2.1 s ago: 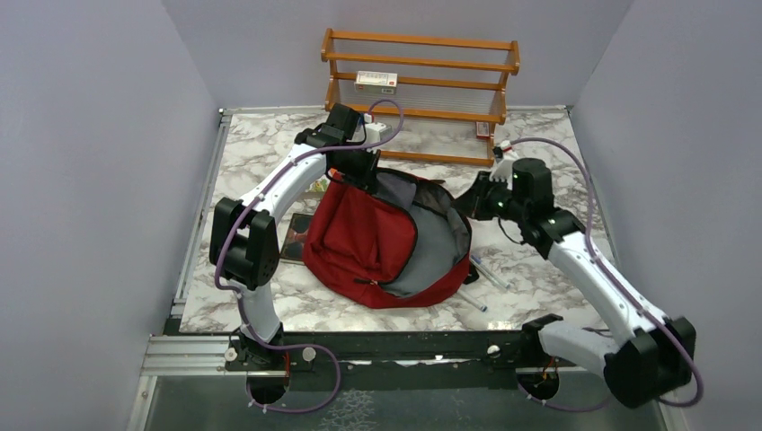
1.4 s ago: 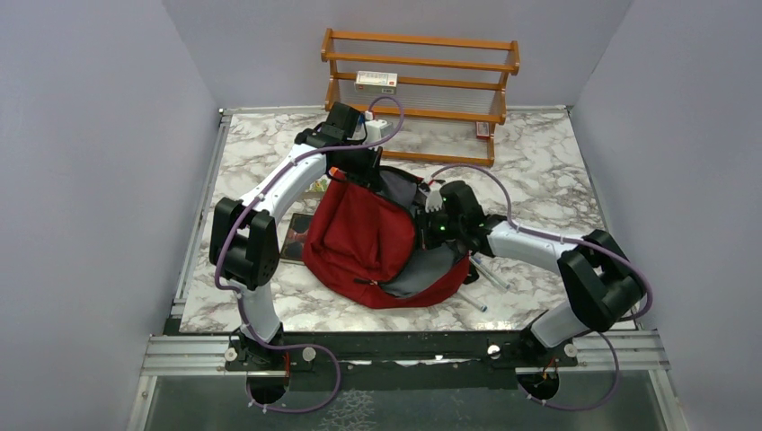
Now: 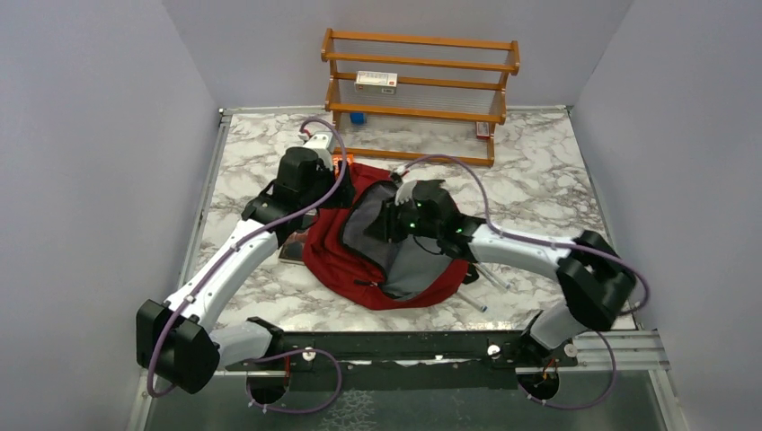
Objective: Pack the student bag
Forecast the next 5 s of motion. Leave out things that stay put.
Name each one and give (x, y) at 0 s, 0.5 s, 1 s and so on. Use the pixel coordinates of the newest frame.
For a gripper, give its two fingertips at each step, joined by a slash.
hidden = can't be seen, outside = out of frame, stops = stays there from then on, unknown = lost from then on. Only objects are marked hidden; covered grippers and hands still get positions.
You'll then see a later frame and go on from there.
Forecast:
red backpack with grey lining: (387, 238) (387, 238) (387, 238) (387, 238) (387, 233) (409, 199) (421, 204) (424, 217) (425, 222) stops
robot's left gripper: (333, 188)/(356, 191) (386, 217)/(408, 229) (383, 226)/(407, 243) (381, 225)/(398, 239) (385, 229)/(385, 229) (394, 170)/(394, 170) (412, 184)/(412, 184) (406, 207)/(406, 207) (396, 188)/(413, 194) (312, 190)/(336, 183) (285, 239)/(306, 220)
robot's right gripper: (364, 233)/(369, 231) (422, 242)/(438, 242) (449, 244)/(471, 249) (446, 258)/(466, 263) (452, 251)/(452, 251) (456, 191)/(456, 191) (493, 184)/(494, 184) (494, 218)/(500, 219) (497, 192)/(512, 197) (454, 185)/(468, 186) (344, 214)/(355, 207)

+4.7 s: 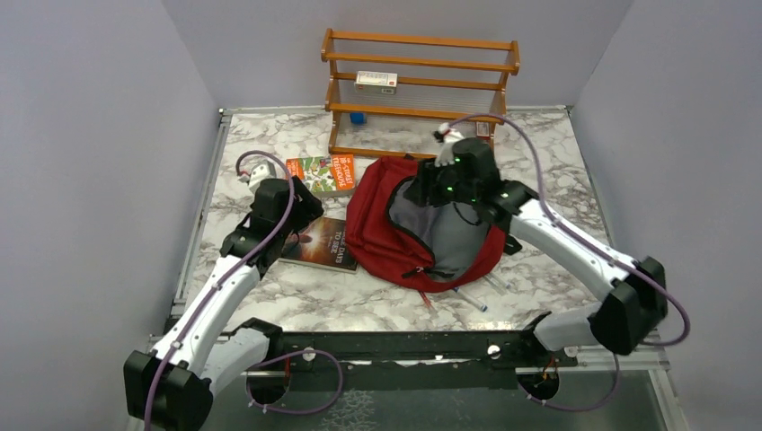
red backpack with grey lining: (426, 224) (426, 224) (426, 224) (429, 226) (432, 228) (435, 230) (435, 230) (436, 230) stops
red pen: (420, 290) (420, 290) (420, 290) (426, 294) (435, 299) (442, 302) (442, 302) (444, 303) (447, 304) stops
blue and white marker: (461, 293) (461, 293) (461, 293) (467, 294) (474, 295) (480, 296) (480, 296) (482, 296) (485, 296) stops
robot's left gripper: (295, 215)/(319, 201) (284, 260)/(304, 240) (289, 274)/(306, 252) (296, 255)/(310, 235) (277, 242)/(290, 222) (270, 254)/(289, 233) (284, 255)/(298, 241) (293, 248)/(294, 246) (296, 245)/(296, 244) (296, 245)/(297, 244) (296, 252)/(305, 243)
robot's right gripper: (404, 195)/(417, 191) (319, 220)/(329, 212) (318, 226)/(331, 217) (328, 230)/(341, 221) (328, 244)/(338, 238) (333, 248)/(345, 242) (333, 247)/(345, 242) (335, 246)/(348, 241) (343, 239)/(356, 238) (337, 241)/(346, 243) (340, 240)/(341, 240)

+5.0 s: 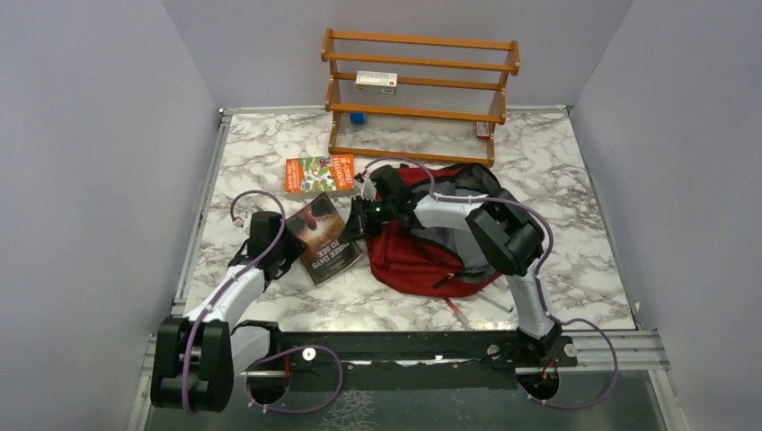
dark brown book: (323, 238) (364, 208) (390, 209) (396, 240) (403, 238) (406, 233) (414, 212) (422, 207) (427, 214) (431, 197) (453, 180)
robot's left gripper: (296, 252)/(305, 243) (278, 178)/(308, 171) (351, 166)/(368, 193) (377, 216)/(378, 231) (383, 233)/(383, 236) (385, 231)/(385, 233) (388, 198)/(388, 200) (385, 195)/(385, 197) (387, 202)/(387, 204) (391, 179)/(391, 200) (397, 169)/(410, 181)
robot's right gripper: (340, 241)/(341, 241) (370, 192)/(371, 191) (413, 224)/(413, 223) (421, 241)/(421, 239) (427, 243)/(427, 242) (433, 236)/(438, 213) (471, 203)/(493, 179) (459, 217)/(480, 182) (448, 224)/(452, 207) (447, 209)/(448, 207) (494, 191)/(496, 191)

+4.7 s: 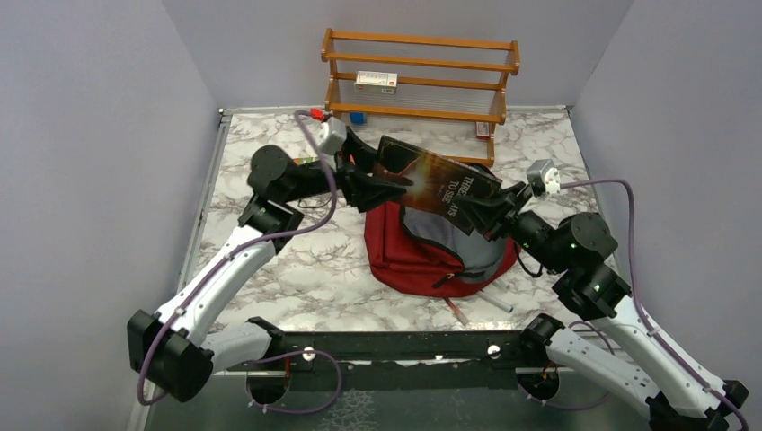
dark brown book: (433, 185) (466, 177) (499, 169) (521, 161) (519, 169) (517, 190) (490, 203) (466, 217) (447, 213) (419, 213) (409, 213)
robot's left gripper: (401, 164)/(406, 187) (405, 170)/(422, 181) (418, 187)/(441, 196) (432, 202)/(457, 217) (430, 214)/(445, 225) (433, 210)/(433, 210) (425, 196)/(425, 196) (419, 190)/(419, 190) (424, 191)/(424, 191) (429, 191)/(429, 191) (430, 191)/(430, 191)
robot's right gripper: (457, 191)/(459, 190) (505, 194)/(507, 194) (529, 174)/(531, 175) (525, 170)/(526, 171) (524, 179)/(526, 180) (520, 197)/(521, 198) (496, 212)/(498, 212) (473, 219)/(474, 219) (451, 214)/(452, 215) (424, 219)/(425, 220) (416, 211)/(424, 216)

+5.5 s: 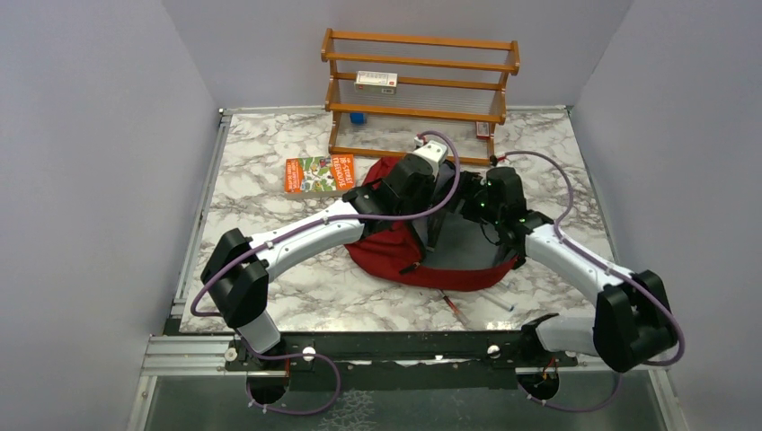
orange illustrated book: (320, 174) (320, 174) (320, 174) (320, 174) (320, 174) (321, 175) (325, 195) (327, 216) stops
robot's left gripper: (428, 194)/(428, 194) (409, 187)/(420, 191) (332, 171)/(353, 170) (296, 152)/(319, 149) (310, 152)/(330, 154) (316, 155)/(335, 158) (311, 179)/(331, 181) (303, 221)/(322, 215) (292, 248)/(307, 237) (285, 229)/(305, 216) (287, 230)/(307, 216)
robot's right gripper: (442, 199)/(462, 207) (472, 196)/(495, 201) (447, 206)/(467, 206) (435, 208)/(452, 207) (440, 223)/(457, 221) (440, 229)/(458, 226) (438, 230)/(456, 226) (434, 229)/(450, 226) (372, 232)/(388, 225) (324, 202)/(346, 198) (334, 193)/(357, 191)

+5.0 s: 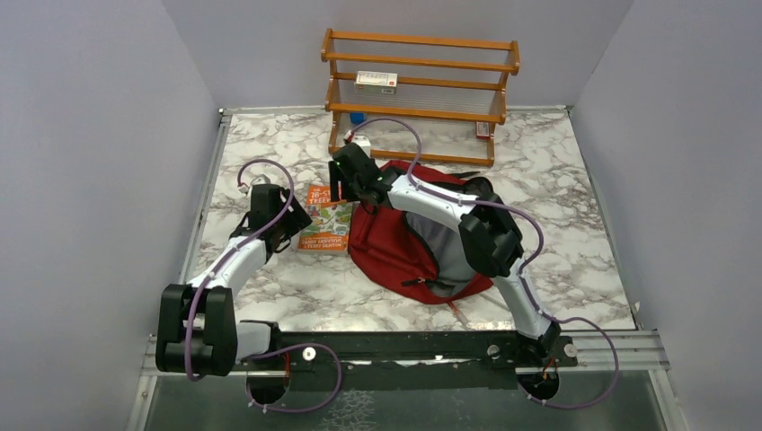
orange illustrated book: (325, 218) (325, 218) (314, 226) (315, 226) (321, 223) (327, 220) (331, 218) (334, 216) (329, 189) (340, 152) (375, 145)
robot's left gripper: (287, 230)/(307, 216) (287, 227)/(307, 213) (286, 230)/(306, 216) (292, 242)/(311, 227) (299, 239)/(318, 225) (294, 240)/(316, 224) (314, 234)/(330, 220) (325, 230)/(330, 225) (318, 195)/(322, 193) (312, 158)/(317, 158) (385, 175)/(388, 180)
robot's right gripper: (334, 193)/(357, 191) (333, 204)/(355, 203) (319, 216)/(336, 212) (327, 219)/(344, 218) (328, 221)/(342, 221) (344, 218)/(344, 218) (349, 216)/(350, 216) (351, 217)/(351, 217) (347, 196)/(358, 196) (402, 180)/(420, 174) (451, 194)/(473, 175)

